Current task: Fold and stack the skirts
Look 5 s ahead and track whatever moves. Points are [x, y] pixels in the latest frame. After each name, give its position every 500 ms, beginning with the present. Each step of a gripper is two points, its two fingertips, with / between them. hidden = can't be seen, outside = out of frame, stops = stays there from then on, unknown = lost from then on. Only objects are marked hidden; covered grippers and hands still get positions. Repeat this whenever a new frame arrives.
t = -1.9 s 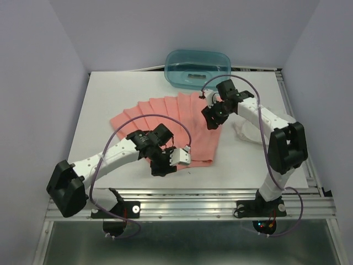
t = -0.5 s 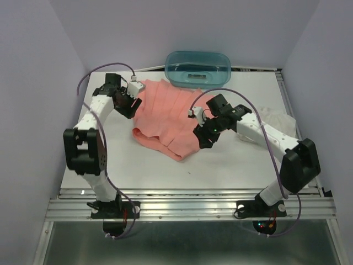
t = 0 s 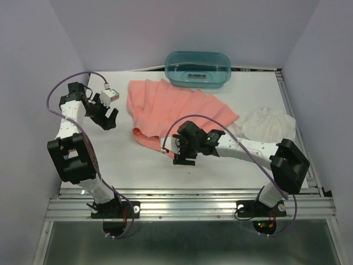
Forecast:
pink pleated skirt: [174, 116] [174, 116] [175, 113] [175, 112] [175, 112] [174, 113] [174, 113] [180, 107] [178, 105] [177, 115] [178, 71]
robot's left gripper: [106, 115]/[116, 126] [115, 123]/[118, 140] [140, 123]/[138, 140] [151, 134]/[148, 146] [154, 131]/[152, 145] [154, 133]/[152, 149] [155, 131]/[152, 147] [152, 131]/[152, 131] [134, 79]/[134, 79] [135, 70]/[135, 70] [133, 41]/[133, 41]
robot's right gripper: [183, 161]/[182, 146] [185, 150]/[185, 150] [196, 123]/[196, 123] [198, 113]/[198, 113] [198, 113]/[198, 113] [199, 112]/[199, 112] [200, 112]/[200, 112] [209, 106]/[209, 106] [223, 74]/[223, 74] [218, 61]/[218, 61] [219, 27]/[219, 27]

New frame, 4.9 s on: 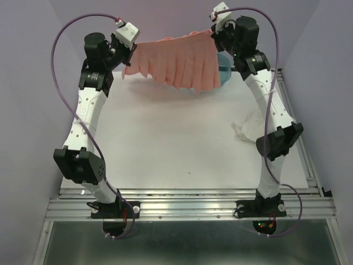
pink pleated skirt: [176, 61] [182, 112] [175, 139] [175, 144] [175, 149] [173, 141] [173, 134] stops
robot's left gripper: [135, 44]/[135, 44] [142, 113]/[142, 113] [139, 142]/[141, 161] [130, 133]/[138, 145] [137, 145]/[139, 146] [150, 101]/[153, 102] [125, 85]/[137, 89] [133, 125]/[144, 124] [120, 126]/[131, 122] [112, 109]/[125, 114] [116, 112]/[123, 123]
robot's right gripper: [216, 32]/[216, 32] [215, 103]/[215, 103] [214, 155]/[216, 134] [209, 138]/[213, 126] [210, 148]/[211, 143] [200, 167]/[200, 163] [187, 138]/[191, 133] [190, 135]/[195, 128] [160, 165]/[162, 152] [156, 170]/[157, 157] [152, 175]/[152, 161]

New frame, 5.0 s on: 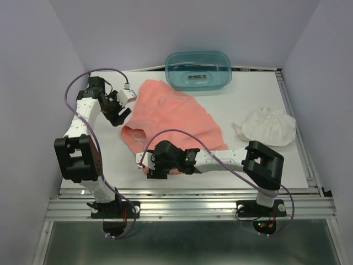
pink pleated skirt: [173, 134] [173, 134] [173, 134] [169, 131] [163, 129] [163, 132] [163, 132] [167, 140] [174, 152] [179, 160] [179, 160]
robot's left gripper: [116, 112]/[123, 123] [125, 120]/[125, 135] [140, 120]/[138, 133] [132, 120]/[132, 120] [119, 126]/[119, 126] [114, 117]/[113, 128] [124, 123]/[128, 127] [126, 126]/[130, 129] [151, 129]/[153, 133] [158, 128]/[162, 136] [153, 102]/[159, 111]
robot's right gripper: [152, 175]/[152, 161] [154, 165]/[154, 165] [154, 164]/[154, 164] [156, 164]/[156, 164] [154, 168]/[154, 168] [157, 178]/[156, 163] [182, 129]/[186, 121] [184, 150]/[186, 143] [182, 183]/[183, 177] [201, 111]/[209, 102] [198, 115]/[206, 104]

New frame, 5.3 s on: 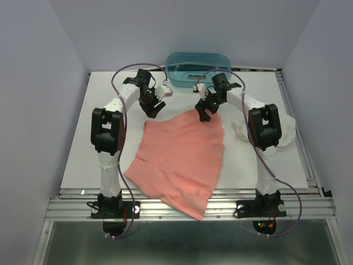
pink pleated skirt: [179, 160] [180, 160] [181, 152] [182, 134] [181, 140] [181, 139] [178, 133] [178, 143] [179, 147] [179, 143] [179, 131]
robot's left gripper: [151, 109]/[156, 118] [153, 117]/[157, 124] [152, 118]/[152, 118] [145, 98]/[145, 98] [139, 134]/[139, 134] [144, 141]/[144, 141] [140, 108]/[140, 108] [138, 157]/[138, 158] [136, 138]/[138, 152] [139, 144]/[141, 151] [142, 151]/[142, 152]
robot's right gripper: [200, 121]/[206, 110] [202, 122]/[202, 122] [201, 100]/[201, 100] [201, 85]/[201, 85] [199, 132]/[199, 132] [200, 141]/[200, 141] [199, 104]/[199, 104] [200, 156]/[200, 156] [198, 166]/[200, 154] [198, 162]/[198, 162] [206, 135]/[206, 135]

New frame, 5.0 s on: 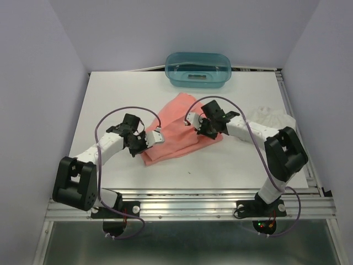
pink pleated skirt: [179, 131] [179, 131] [179, 131] [179, 118] [180, 119] [180, 119] [180, 119] [180, 120] [179, 122] [179, 125] [179, 127]
robot's left gripper: [142, 151]/[142, 152] [147, 139]/[150, 149] [147, 146]/[150, 155] [164, 157]/[165, 163] [169, 136]/[174, 146] [169, 139]/[174, 149] [172, 144]/[179, 155] [174, 147]/[177, 151] [175, 149]/[175, 149] [175, 156]/[175, 156] [176, 157]/[176, 157]
robot's right gripper: [206, 135]/[206, 135] [204, 142]/[206, 138] [199, 145]/[202, 142] [216, 120]/[221, 119] [204, 132]/[209, 136] [186, 146]/[189, 149] [185, 145]/[186, 147] [185, 146]/[185, 146] [185, 146]/[185, 146] [185, 146]/[185, 147] [185, 149]/[189, 153]

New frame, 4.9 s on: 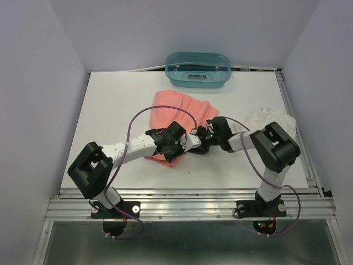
robot's left gripper: [175, 158]/[175, 158] [177, 155]/[177, 155] [177, 152]/[177, 152] [177, 153]/[177, 153] [177, 151]/[177, 151] [175, 149]/[175, 149] [175, 148]/[175, 148] [174, 151]/[174, 151] [173, 153]/[174, 154] [180, 159]/[180, 159] [180, 158]/[180, 158]
robot's right gripper: [184, 146]/[189, 151] [180, 156]/[183, 159] [201, 150]/[202, 151] [207, 118]/[207, 118] [207, 115]/[207, 115] [210, 110]/[211, 111] [213, 114]/[214, 115] [214, 113]/[215, 113] [209, 110]/[214, 114] [206, 138]/[211, 142] [185, 157]/[188, 160]

